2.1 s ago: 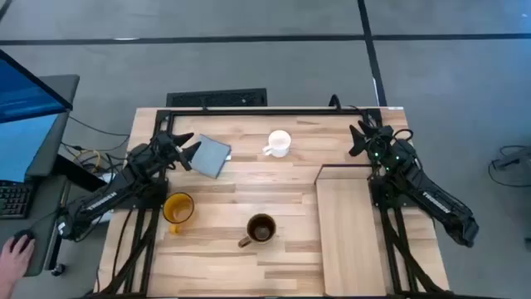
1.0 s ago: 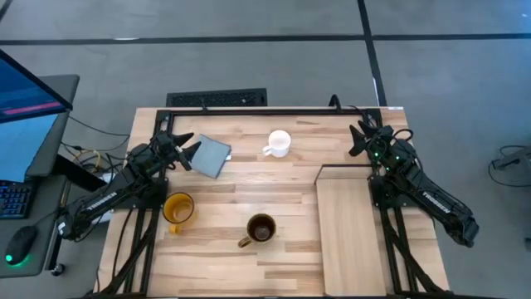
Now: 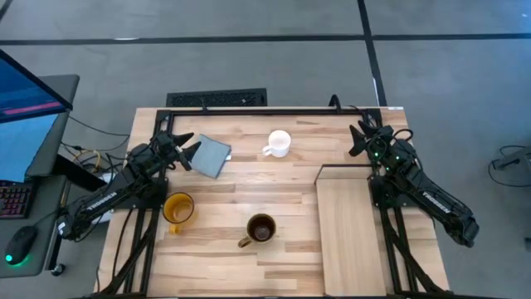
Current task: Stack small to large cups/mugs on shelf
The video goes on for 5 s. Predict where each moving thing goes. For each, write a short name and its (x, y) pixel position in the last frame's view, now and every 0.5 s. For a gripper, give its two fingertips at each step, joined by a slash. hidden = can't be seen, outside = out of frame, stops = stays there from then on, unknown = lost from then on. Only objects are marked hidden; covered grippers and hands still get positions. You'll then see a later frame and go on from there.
robot's left gripper: (194, 134)/(201, 142) (194, 134)/(201, 142) (194, 134)/(201, 142) (193, 132)/(200, 140) (187, 128)/(196, 134) (188, 129)/(196, 134) (188, 128)/(196, 134) (182, 119)/(188, 128) (196, 118)/(200, 129) (216, 135)/(217, 148) (227, 155)/(230, 169)

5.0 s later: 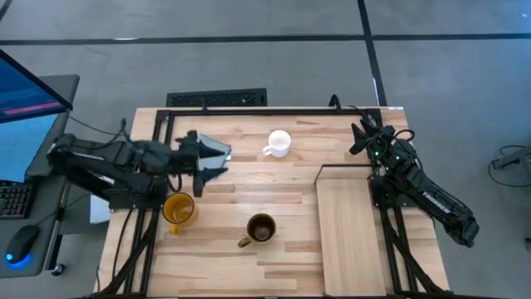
robot's left gripper: (227, 155)/(230, 169) (236, 191)/(241, 205) (240, 224)/(244, 237) (237, 235)/(242, 246) (238, 231)/(243, 242) (237, 231)/(243, 242) (237, 231)/(242, 243) (239, 231)/(245, 242) (244, 234)/(251, 246) (244, 234)/(252, 244) (245, 232)/(253, 241)

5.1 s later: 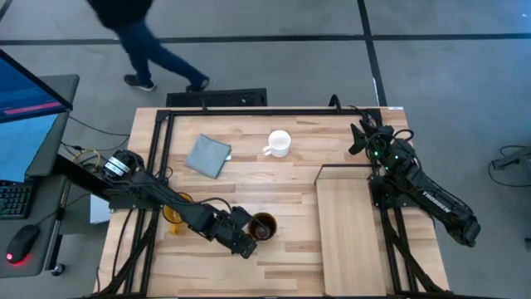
robot's left gripper: (245, 232)/(253, 241) (243, 231)/(252, 240) (237, 221)/(245, 232) (239, 216)/(244, 228) (237, 220)/(242, 233) (245, 224)/(247, 238) (244, 225)/(245, 234) (244, 226)/(245, 231) stops

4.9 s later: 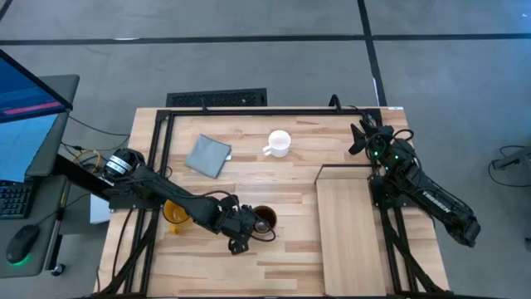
brown ceramic mug: (261, 220) (261, 220) (265, 217) (275, 209) (287, 200) (299, 190) (315, 188) (338, 200) (341, 201) (344, 201) (348, 202)
robot's left gripper: (247, 226)/(247, 228) (246, 227)/(247, 229) (247, 224)/(248, 227) (265, 211)/(265, 214) (278, 198)/(279, 201) (286, 188)/(286, 190) (303, 193)/(304, 196) (322, 200)/(322, 202) (324, 192)/(324, 194) (327, 197)/(327, 199) (331, 201)/(331, 203)

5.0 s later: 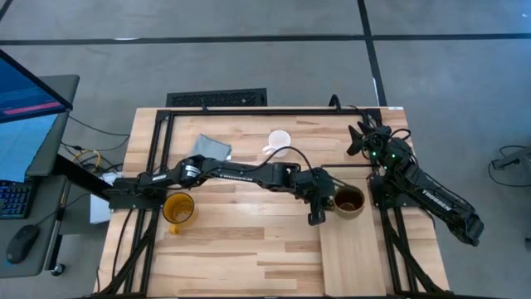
robot's left gripper: (331, 201)/(331, 203) (328, 195)/(328, 198) (327, 199)/(328, 201) (328, 198)/(329, 204) (329, 198)/(330, 204) (326, 199)/(327, 205) (306, 200)/(307, 206) (265, 190)/(265, 197) (261, 178)/(263, 185) (227, 162)/(231, 168) (200, 185)/(206, 189)

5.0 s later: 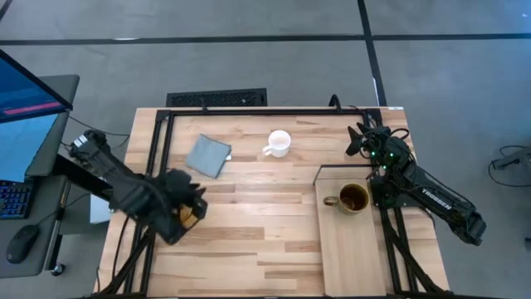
robot's left gripper: (200, 185)/(206, 189) (191, 218)/(196, 221) (188, 235)/(193, 238) (175, 243)/(176, 244) (173, 229)/(174, 229) (170, 229)/(170, 229) (166, 233)/(166, 233) (167, 234)/(167, 234) (167, 236)/(169, 237) (170, 240)/(176, 243) (166, 234)/(173, 237)

